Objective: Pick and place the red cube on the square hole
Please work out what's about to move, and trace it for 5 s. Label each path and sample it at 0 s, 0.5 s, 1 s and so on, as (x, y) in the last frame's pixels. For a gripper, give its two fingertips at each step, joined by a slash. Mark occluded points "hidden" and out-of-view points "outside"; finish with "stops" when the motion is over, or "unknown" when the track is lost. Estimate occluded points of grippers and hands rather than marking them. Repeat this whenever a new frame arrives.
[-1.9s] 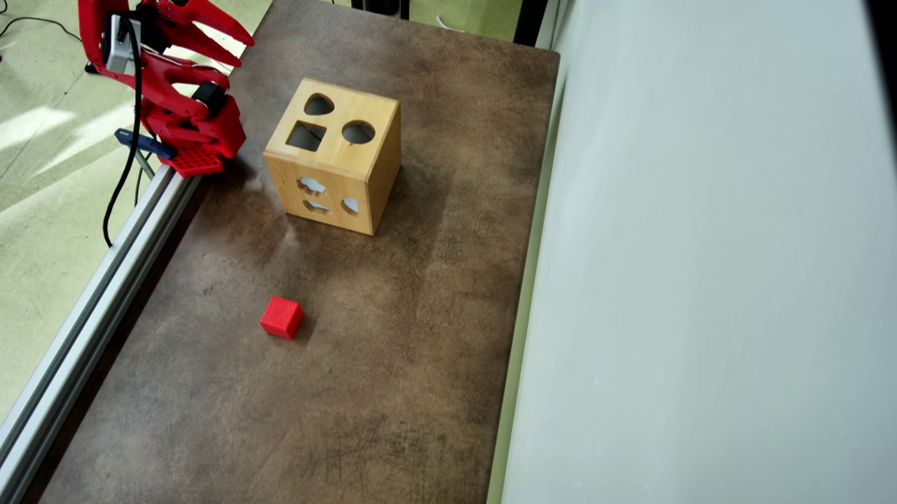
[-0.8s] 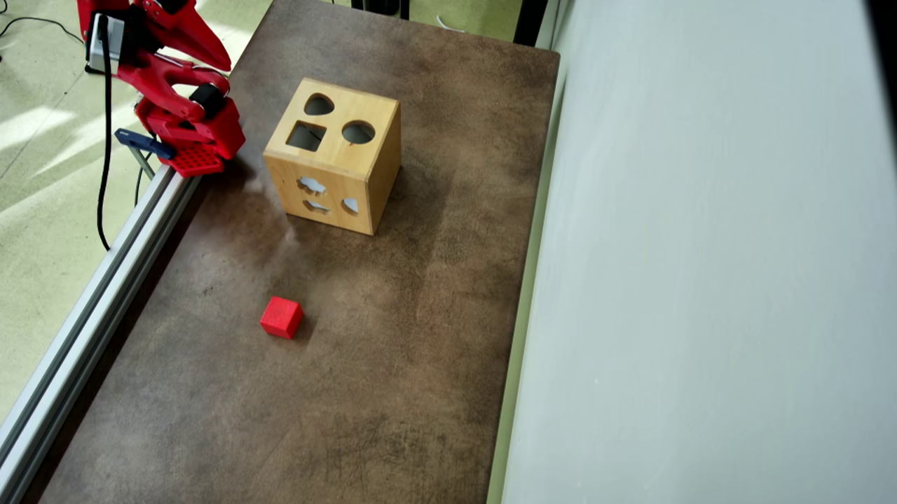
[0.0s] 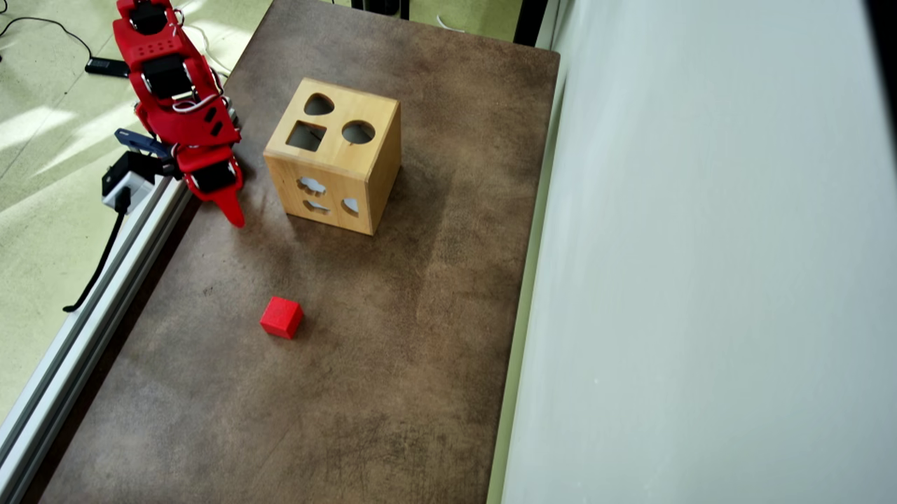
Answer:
gripper: (239, 232)/(239, 231) (257, 272)/(257, 271) (253, 273)/(254, 272) (259, 281)/(259, 280) (261, 291)/(268, 282) (262, 292)/(287, 261) (272, 317)/(296, 284) (277, 318)/(297, 285) (280, 309)/(297, 274) (279, 300)/(295, 265) (278, 300)/(295, 264)

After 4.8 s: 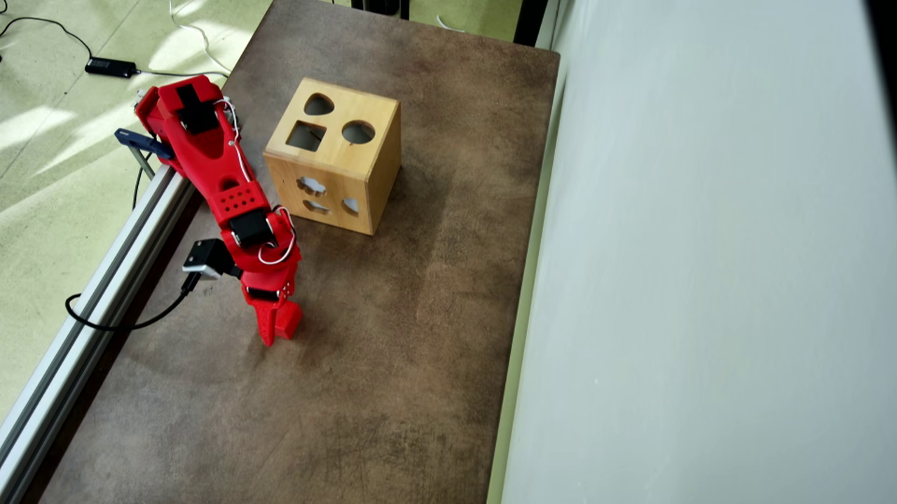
red cube: (283, 319) (283, 319) (282, 318) (282, 318) (283, 316) (286, 311) (286, 311) (278, 292) (255, 240) (261, 185) (280, 154)
gripper: (279, 300)/(295, 264) (278, 300)/(294, 264) (272, 300)/(290, 265) (272, 301)/(290, 265) (273, 300)/(289, 268) (273, 301)/(282, 283) (273, 301)/(282, 283) (269, 299)/(280, 281) (242, 241)/(256, 225) (234, 198)/(246, 182) (267, 151)/(275, 135)

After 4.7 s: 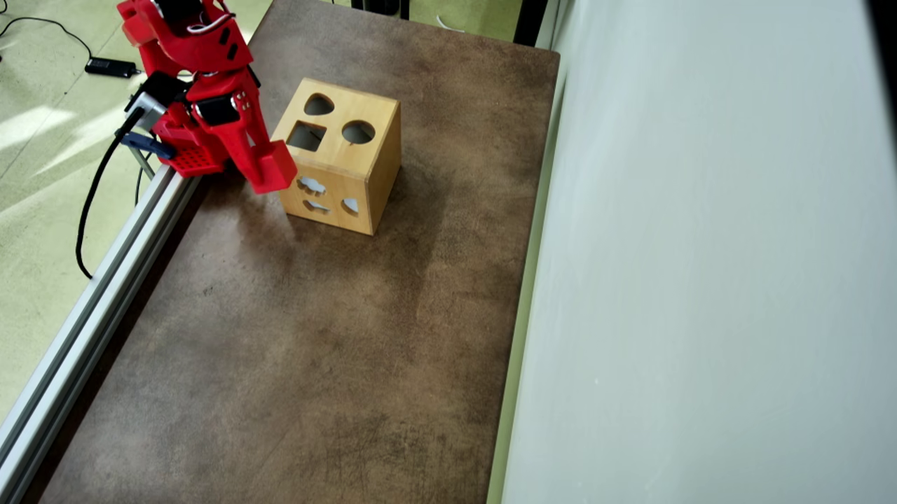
red cube: (273, 167) (285, 146) (296, 125) (297, 123) (296, 125) (298, 120) (300, 121) stops
gripper: (259, 173)/(267, 158) (268, 140)/(276, 125) (289, 117)/(298, 101) (284, 124)/(292, 108) (283, 123)/(294, 108) (286, 119)/(296, 103) (289, 123)/(298, 108) (289, 123)/(298, 108) (285, 126)/(295, 110) (289, 119)/(298, 104) (292, 120)/(302, 105)

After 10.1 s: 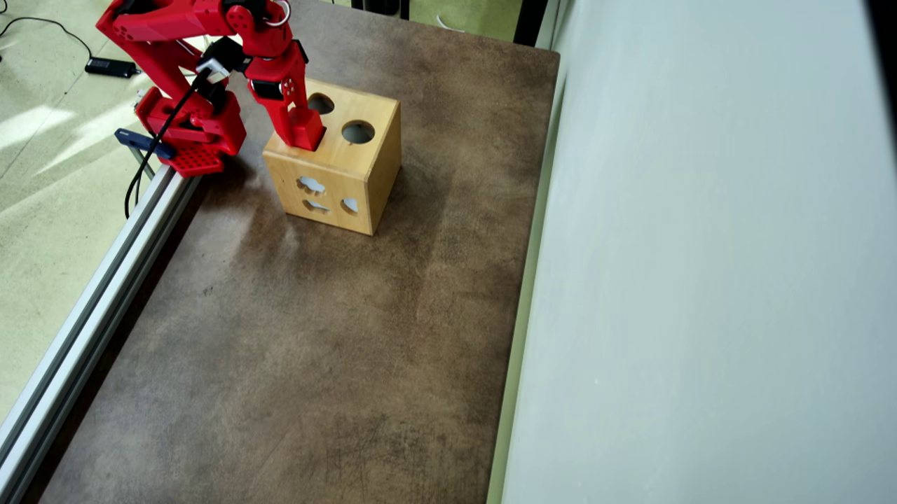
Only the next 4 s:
gripper: (287, 125)/(298, 111) (287, 125)/(298, 111) (287, 122)/(306, 92) (287, 122)/(307, 91) (287, 122)/(307, 91) (287, 122)/(307, 91) (285, 115)/(306, 83) (279, 100)/(297, 66) (277, 91)/(276, 66)

